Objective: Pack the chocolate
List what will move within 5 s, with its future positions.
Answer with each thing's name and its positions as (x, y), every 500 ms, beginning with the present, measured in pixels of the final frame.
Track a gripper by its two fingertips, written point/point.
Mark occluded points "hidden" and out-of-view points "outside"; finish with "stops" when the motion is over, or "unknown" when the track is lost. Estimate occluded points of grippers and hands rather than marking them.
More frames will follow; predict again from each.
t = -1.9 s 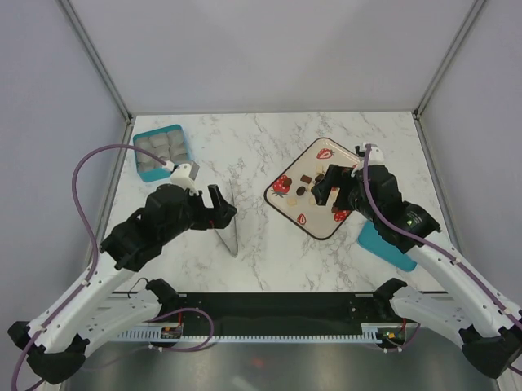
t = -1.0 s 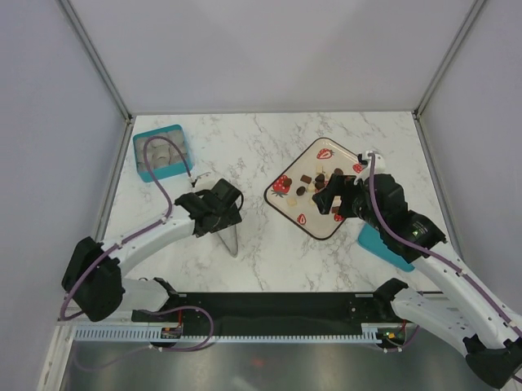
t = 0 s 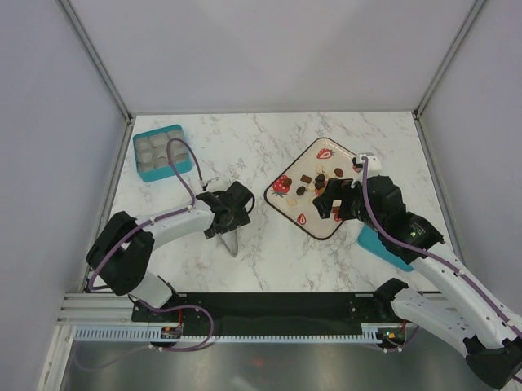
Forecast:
metal tongs: (224, 219) (224, 219) (224, 219) (221, 214) (224, 201) (257, 211) (277, 217) (277, 217) (276, 217) (276, 215) (269, 200)
robot's left gripper: (215, 231)/(239, 221) (213, 232)/(238, 223) (215, 228)/(237, 221) (213, 219)/(230, 216) (215, 211)/(230, 211) (255, 213)/(269, 218) (270, 215)/(283, 221) (269, 217)/(283, 223) (269, 218)/(281, 224) (271, 218)/(280, 222) (266, 201)/(275, 204)
robot's right gripper: (315, 200)/(342, 198) (317, 200)/(344, 197) (317, 202)/(344, 199) (317, 202)/(344, 199) (317, 202)/(344, 199) (327, 195)/(355, 192) (332, 193)/(362, 191) (335, 193)/(365, 191) stops

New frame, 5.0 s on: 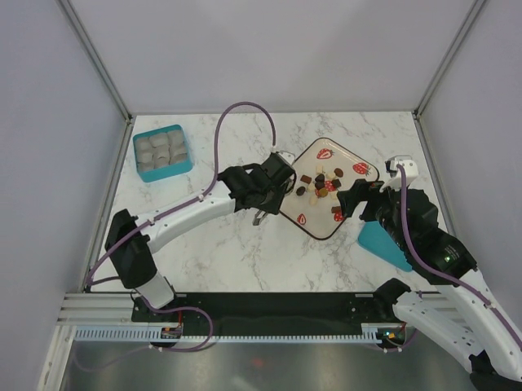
metal tongs: (272, 202) (209, 152) (180, 134) (180, 136) (180, 139) (179, 139) (187, 143) (225, 168) (263, 192) (281, 205) (278, 201)
robot's left gripper: (267, 203)/(276, 206) (208, 157)/(217, 156) (174, 138)/(182, 136) (176, 139)/(183, 137) (175, 143)/(182, 140) (173, 145)/(185, 141) (173, 139)/(185, 135) (246, 168)/(259, 170) (271, 195)/(283, 201) (275, 206)/(286, 212) (277, 209)/(285, 213)

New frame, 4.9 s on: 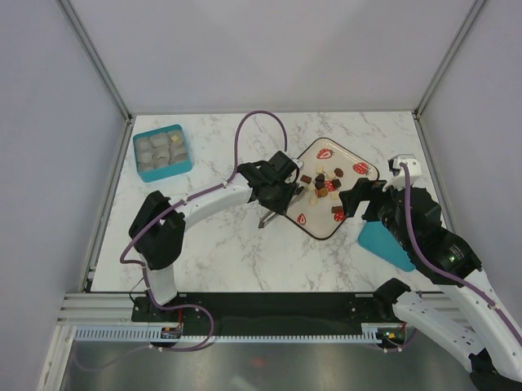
metal tongs: (282, 206) (262, 179) (219, 151) (183, 142) (157, 136) (160, 139) (161, 139) (217, 151) (278, 195) (295, 210) (297, 211)
dark oval chocolate: (300, 191) (275, 164) hidden hidden hidden hidden hidden (158, 143) stops
robot's left gripper: (276, 209)/(285, 213) (275, 196)/(282, 200) (213, 154)/(221, 153) (167, 149)/(174, 146) (155, 146)/(162, 143) (157, 148)/(165, 145) (155, 148)/(167, 144) (198, 145)/(210, 144) (278, 200)/(290, 205) (288, 213)/(300, 220) (286, 213)/(298, 220)
robot's right gripper: (341, 193)/(372, 191) (341, 193)/(372, 191) (340, 196)/(369, 194) (336, 197)/(366, 195) (333, 197)/(362, 194) (329, 195)/(358, 193) (329, 194)/(358, 192) (335, 195)/(365, 193) (343, 198)/(373, 197) (349, 198)/(379, 198) (353, 200)/(383, 199)

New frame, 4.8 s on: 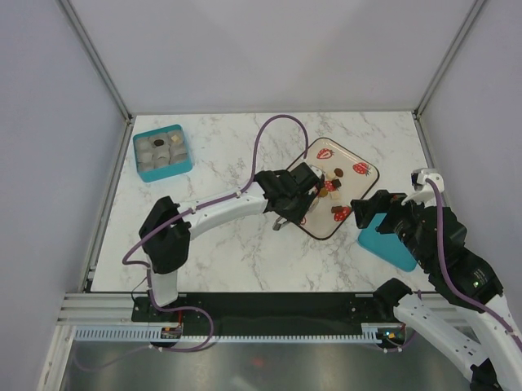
metal tongs: (297, 210) (296, 212) (295, 214) (266, 182) (207, 149) (156, 138) (150, 141) (150, 141) (154, 137) (243, 149) (285, 186)
white chocolate piece: (313, 200) hidden hidden hidden hidden hidden hidden hidden hidden (144, 145) (144, 145)
robot's left gripper: (287, 213)/(299, 220) (288, 216)/(299, 222) (289, 217)/(297, 221) (275, 192)/(283, 195) (178, 142)/(186, 140) (151, 146)/(158, 143) (148, 150)/(155, 148) (146, 151)/(155, 147) (142, 143)/(154, 139) (235, 152)/(248, 154) (294, 198)/(306, 206)
robot's right gripper: (353, 200)/(383, 200) (354, 199)/(384, 199) (355, 199)/(385, 199) (354, 199)/(384, 199) (351, 199)/(380, 198) (340, 199)/(369, 197) (335, 196)/(364, 194) (333, 195)/(362, 194) (336, 195)/(365, 193) (343, 197)/(373, 195) (350, 197)/(380, 196)

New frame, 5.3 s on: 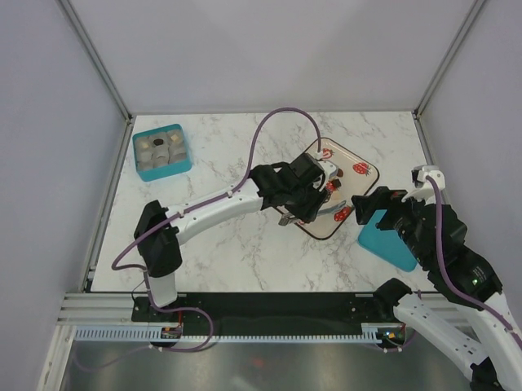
metal tongs: (312, 210) (314, 217) (312, 217) (265, 175) (204, 145) (170, 148) (171, 149) (172, 148) (173, 148) (176, 147) (201, 148)
brown rectangular chocolate: (337, 209) (337, 209) (332, 207) (278, 163) hidden hidden hidden hidden hidden hidden (173, 152)
robot's left gripper: (303, 210)/(314, 219) (306, 217)/(317, 225) (307, 219)/(314, 224) (291, 188)/(297, 191) (199, 147)/(206, 146) (172, 153)/(178, 151) (171, 155)/(177, 153) (172, 155)/(179, 153) (171, 154)/(179, 152) (170, 155)/(179, 152) (205, 151)/(216, 150)
robot's right gripper: (354, 196)/(384, 195) (356, 196)/(387, 195) (357, 196)/(388, 195) (357, 196)/(388, 195) (346, 197)/(375, 196) (340, 195)/(370, 193) (338, 195)/(368, 193) (336, 193)/(366, 191) (336, 192)/(365, 190) (337, 192)/(366, 190) (339, 194)/(368, 193)

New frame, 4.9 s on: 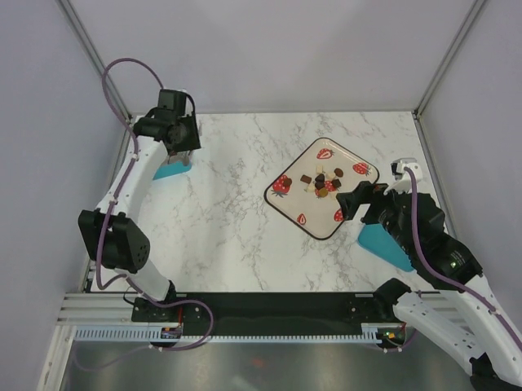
metal tongs: (189, 143) (253, 172) (273, 183) (274, 189) (272, 189) (247, 167) (188, 153) (152, 153) (148, 155) (148, 156) (151, 158)
brown round chocolate: (287, 182) (287, 182) (287, 182) (287, 182) (285, 179) (257, 155) hidden hidden hidden hidden hidden
robot's left gripper: (188, 148)/(198, 146) (257, 178)/(268, 182) (266, 186)/(277, 191) (268, 191)/(278, 195) (267, 194)/(275, 197) (261, 174)/(268, 177) (178, 149)/(185, 147) (147, 159)/(154, 156) (146, 162)/(152, 159) (145, 163)/(151, 161) (150, 164)/(157, 162)
robot's right gripper: (338, 194)/(367, 193) (344, 198)/(373, 197) (347, 198)/(376, 198) (348, 198)/(377, 197) (348, 198)/(378, 197) (348, 198)/(378, 197) (344, 200)/(373, 198) (337, 198)/(365, 196) (332, 195)/(361, 193) (331, 194)/(360, 192) (328, 193)/(357, 191)

